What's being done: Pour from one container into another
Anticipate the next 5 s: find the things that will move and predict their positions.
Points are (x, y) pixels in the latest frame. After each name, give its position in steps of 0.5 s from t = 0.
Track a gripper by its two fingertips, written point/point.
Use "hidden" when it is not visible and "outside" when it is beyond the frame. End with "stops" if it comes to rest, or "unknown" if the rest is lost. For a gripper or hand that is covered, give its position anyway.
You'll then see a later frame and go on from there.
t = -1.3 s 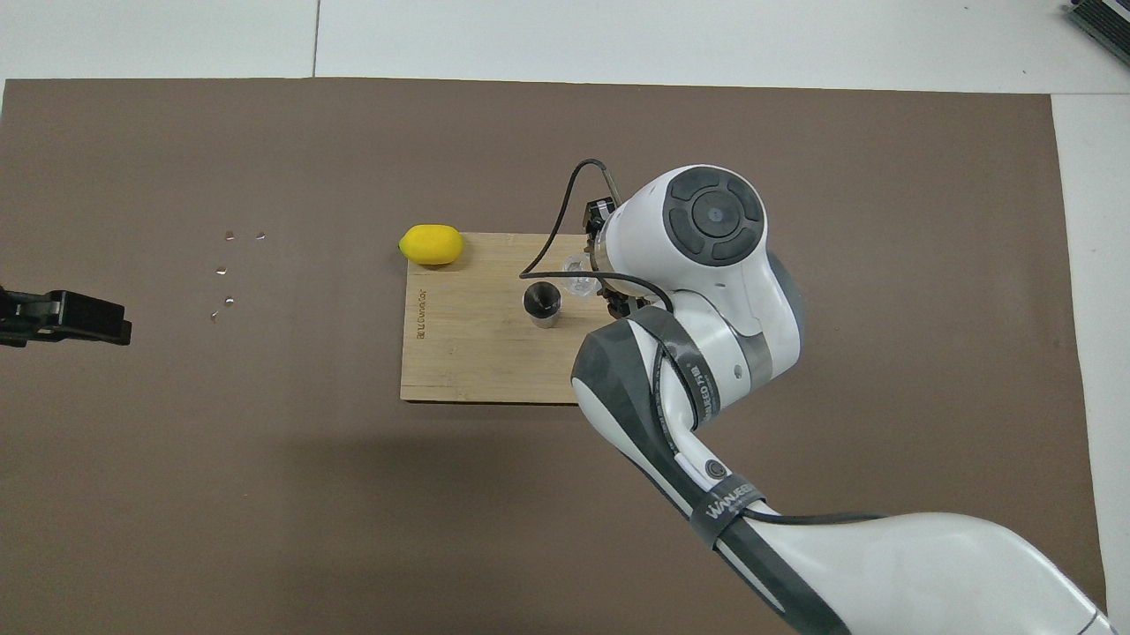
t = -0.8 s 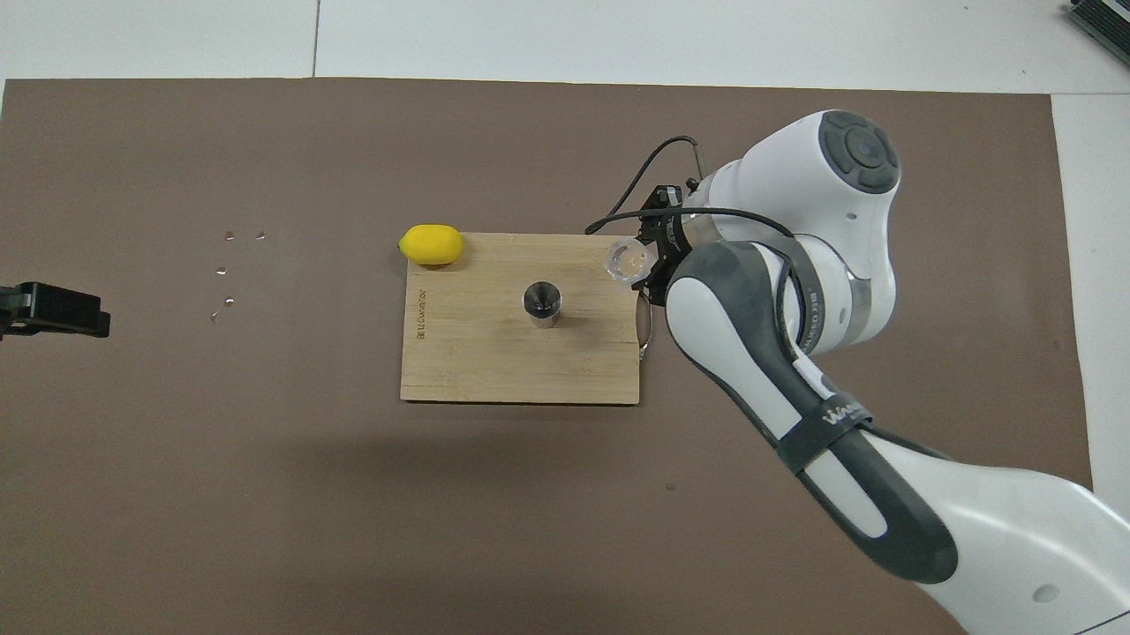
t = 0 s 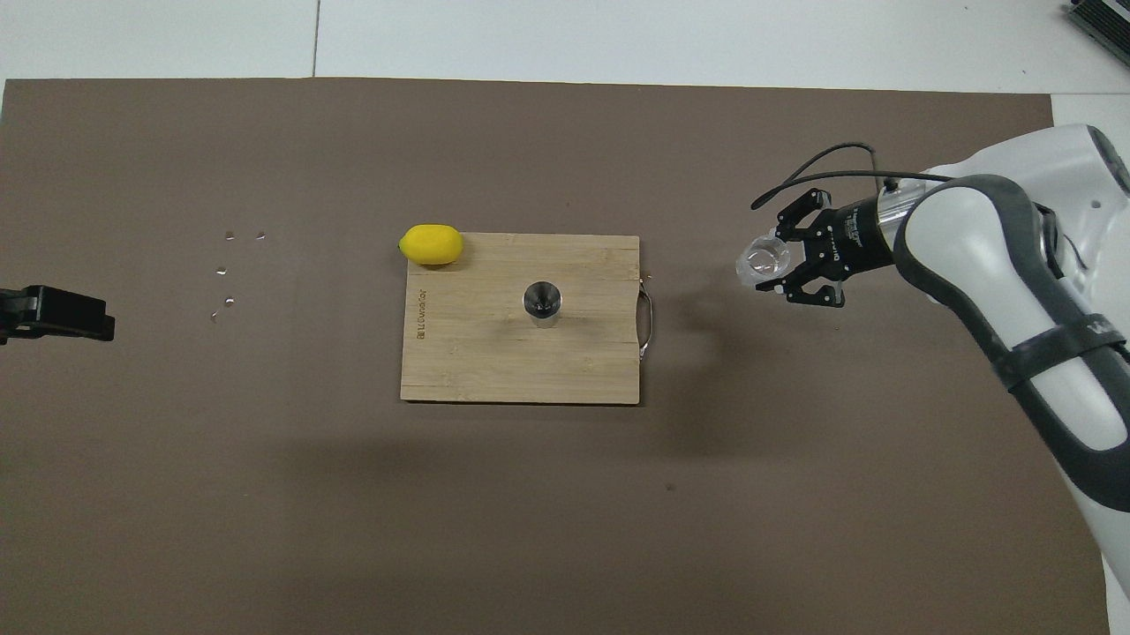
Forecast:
small clear glass cup: (765, 263) (814, 270) (807, 265) (788, 259) stops
robot's right gripper: (762, 285)/(758, 250) (810, 291)/(808, 257) (807, 282)/(808, 250) (776, 277)/(777, 246) (801, 288)/(801, 228) (867, 291)/(852, 229) (907, 293)/(865, 240) (878, 326)/(811, 302) (861, 332)/(783, 324) (952, 273)/(867, 263) (1008, 261)/(914, 251)

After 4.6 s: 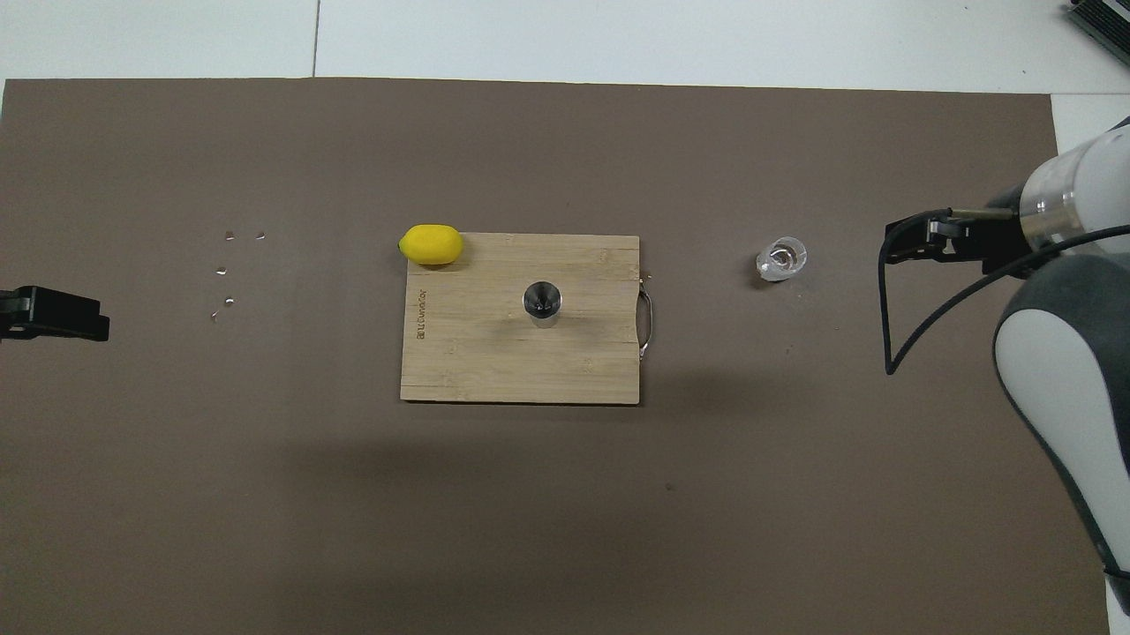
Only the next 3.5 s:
robot's right gripper: (977, 264)/(888, 254) (1013, 260)/(918, 250) (1015, 260)/(920, 250) (1016, 263)/(920, 253) (1029, 283)/(932, 271) (1031, 305)/(935, 294) stops

